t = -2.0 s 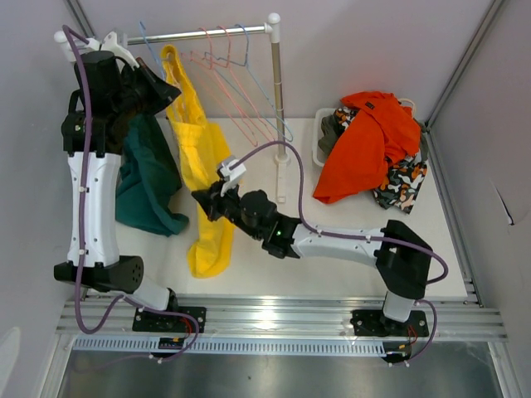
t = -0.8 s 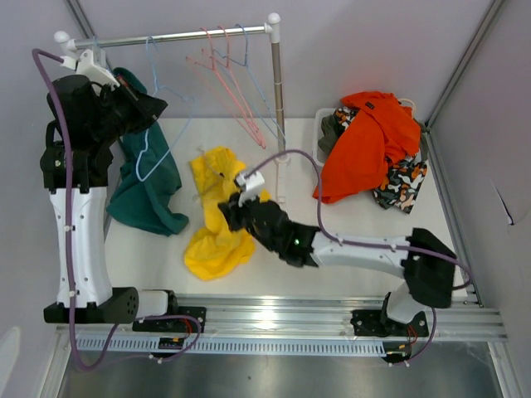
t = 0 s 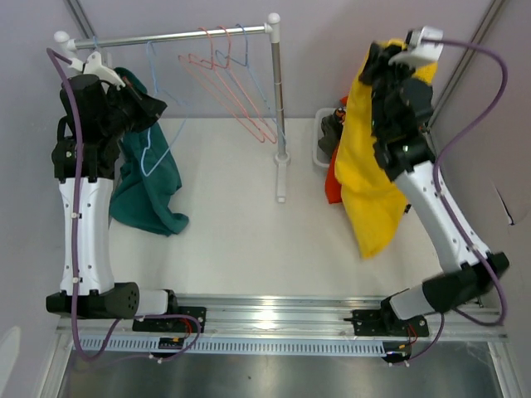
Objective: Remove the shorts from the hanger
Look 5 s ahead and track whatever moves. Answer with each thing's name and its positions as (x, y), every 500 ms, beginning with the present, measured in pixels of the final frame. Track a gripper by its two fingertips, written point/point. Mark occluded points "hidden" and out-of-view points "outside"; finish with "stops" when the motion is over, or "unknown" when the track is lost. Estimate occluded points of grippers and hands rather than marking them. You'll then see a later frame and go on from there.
yellow shorts: (378, 149) (361, 104) (353, 130) stops
light blue wire hanger: (162, 119) (165, 127) (165, 127) (164, 110) (175, 91) (186, 82) (195, 85) (204, 91) (202, 92) stops
light blue wire hanger: (116, 99) (116, 99) (116, 99) (116, 99) hidden hidden hidden hidden (118, 90) (118, 90) (123, 82)
robot's left gripper: (164, 104)/(164, 104) (167, 113)/(167, 113) (167, 112)/(167, 112) (166, 93)/(166, 93) (181, 78)/(181, 78) (190, 66)/(190, 66) (193, 83)/(195, 81) (152, 79)/(178, 68) (100, 102)/(125, 87) (109, 111)/(126, 100) (125, 101)/(125, 101)
robot's right gripper: (375, 43)/(376, 43) (406, 5)/(406, 5) (380, 91)/(395, 98) (375, 136)/(397, 154) (350, 159)/(375, 172) (339, 167)/(365, 177) (338, 170)/(364, 180) (334, 172)/(360, 181) (337, 176)/(363, 185) (338, 177)/(365, 186) (342, 178)/(368, 188)

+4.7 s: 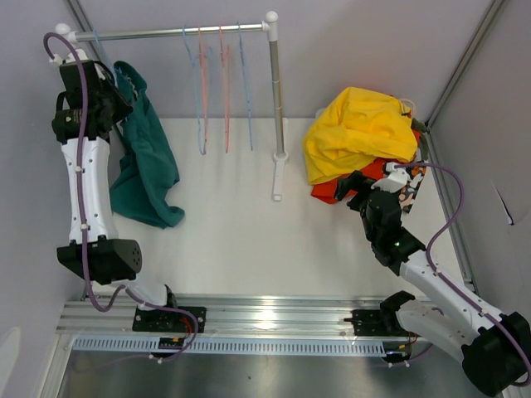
yellow shorts: (356, 132) (356, 132) (356, 132) (356, 132) (356, 132) (356, 132) (356, 132) (356, 132) (356, 132) (350, 138) (345, 143)
dark green shorts: (145, 163) (146, 157) (155, 160) (170, 172) (176, 177) (184, 187) (197, 206) (273, 222) (375, 132) (402, 125) (401, 144)
light blue wire hanger: (199, 93) (200, 91) (203, 90) (204, 90) (206, 90) (208, 90) (209, 90) stops
light blue wire hanger: (118, 90) (128, 75) (147, 75) (156, 82) (152, 92) (153, 108) (152, 122) (153, 126) (155, 124) (157, 125) (158, 117)
robot's left gripper: (119, 110)/(127, 105) (131, 91)/(131, 91) (162, 79)/(162, 79) (165, 87)/(165, 87) (157, 93)/(157, 93) (154, 106)/(154, 106) (148, 120)/(148, 120) (150, 118)/(150, 118) (152, 116)/(152, 116) (156, 120)/(156, 120) (157, 113)/(157, 113)
robot's right gripper: (340, 179)/(367, 188) (337, 179)/(364, 187) (245, 172)/(272, 156) (154, 172)/(183, 155) (175, 185)/(175, 185) (187, 218)/(187, 218) (210, 205)/(210, 205) (298, 168)/(298, 168) outside (386, 46)/(386, 46) (346, 105)/(366, 117)

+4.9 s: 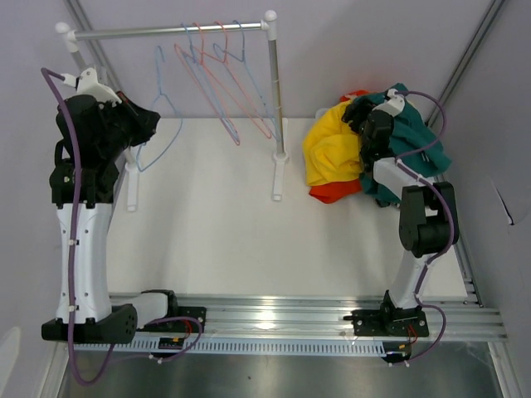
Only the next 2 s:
light blue wire hanger: (158, 120) (154, 91) (164, 81) (174, 81) (180, 81)
robot's left gripper: (157, 114)/(157, 114) (153, 87)/(153, 87) (163, 81)/(163, 81) (149, 100)/(172, 89) (156, 174)/(185, 170)
robot's right gripper: (349, 106)/(366, 116) (350, 116)/(373, 128) (338, 148)/(363, 156) (332, 163)/(357, 170) (354, 179)/(380, 185)

